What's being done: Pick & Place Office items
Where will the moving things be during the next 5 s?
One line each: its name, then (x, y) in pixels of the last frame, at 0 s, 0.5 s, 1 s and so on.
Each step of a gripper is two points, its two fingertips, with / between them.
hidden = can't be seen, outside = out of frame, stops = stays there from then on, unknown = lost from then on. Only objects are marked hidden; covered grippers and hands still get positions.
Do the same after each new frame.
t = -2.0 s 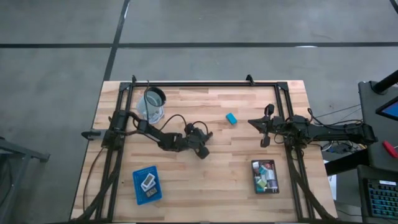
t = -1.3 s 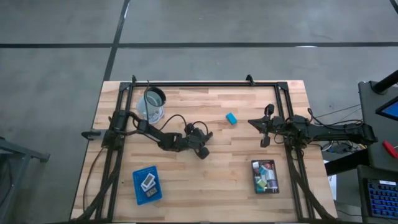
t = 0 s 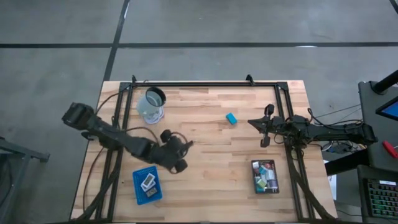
small black binder clip: (191, 143) (175, 162) (157, 178) (149, 183) (149, 182) (148, 181) (147, 181) hidden hidden hidden (147, 179)
robot's left gripper: (187, 144)/(189, 147) (172, 162)/(173, 165) (152, 182)/(152, 185) (145, 183)/(146, 186) (146, 181)/(147, 186) (146, 180)/(148, 188) (147, 183)/(148, 191) (149, 188)/(149, 197) (154, 180)/(155, 189) (170, 157)/(173, 166) (181, 142)/(186, 149)

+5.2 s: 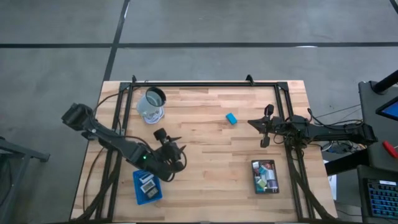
teal rectangular block: (231, 118) (231, 118) (231, 118) (231, 118) (231, 118) (231, 118) (231, 118) (230, 120) (222, 130) (205, 145) (194, 164)
robot's right gripper: (247, 122)/(247, 122) (247, 122)/(247, 122) (247, 122)/(247, 122) (244, 119)/(244, 119) (234, 118)/(234, 118) (230, 116)/(230, 116) (229, 118)/(229, 118) (229, 120)/(229, 120) (223, 131)/(223, 131) (206, 148)/(206, 148) (193, 169)/(193, 169)

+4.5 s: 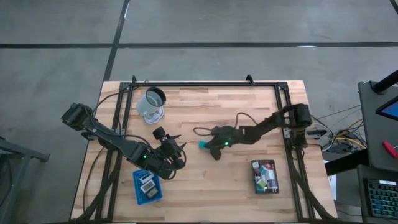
teal rectangular block: (205, 145) (194, 164) (193, 167) stops
robot's left gripper: (181, 135)/(186, 142) (181, 135)/(186, 142) (181, 135)/(186, 142) (181, 135)/(186, 142) (181, 135)/(185, 142) (181, 135)/(185, 142) (181, 135)/(186, 142) (181, 135)/(186, 142) (181, 135)/(186, 142) (181, 135)/(186, 143) (189, 149)/(191, 158)
robot's right gripper: (206, 148)/(206, 148) (193, 169)/(193, 169) (192, 168)/(192, 168) (197, 161)/(197, 161) (216, 152)/(216, 152) (236, 141)/(236, 141) (248, 138)/(248, 138) (253, 138)/(253, 138) stops

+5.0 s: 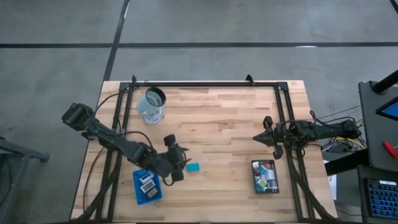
teal rectangular block: (193, 167) (193, 167) (193, 167) (193, 167) (193, 166) (193, 166) (193, 165) (192, 163) (186, 163) (171, 166) (155, 174)
robot's left gripper: (189, 149)/(191, 158) (195, 149)/(196, 157) (194, 153)/(196, 163) (193, 159)/(195, 169) (192, 161)/(194, 171) (192, 162)/(194, 172) (192, 163)/(194, 169) (192, 163)/(194, 169) (191, 156)/(192, 162) (175, 156)/(177, 162) (154, 173)/(158, 178)

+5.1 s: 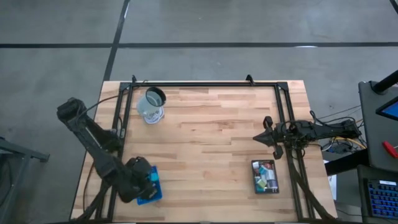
teal rectangular block: (152, 177) (150, 181) (150, 185) (152, 186) stops
robot's left gripper: (151, 176)/(155, 181) (149, 180)/(152, 186) (149, 184)/(153, 189) (149, 184)/(154, 191) (149, 183)/(154, 191) (152, 174)/(157, 183) (161, 155)/(166, 166) (174, 142)/(176, 145) (191, 137)/(191, 137) (183, 113)/(183, 113) (174, 112)/(174, 112)

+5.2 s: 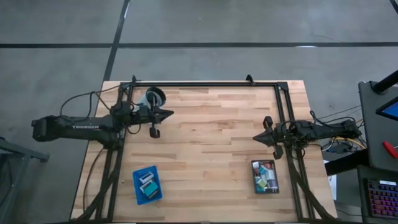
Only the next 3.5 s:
robot's left gripper: (174, 113)/(174, 113) (172, 119)/(172, 119) (156, 125)/(156, 125) (150, 129)/(150, 129) (154, 126)/(154, 127) stops

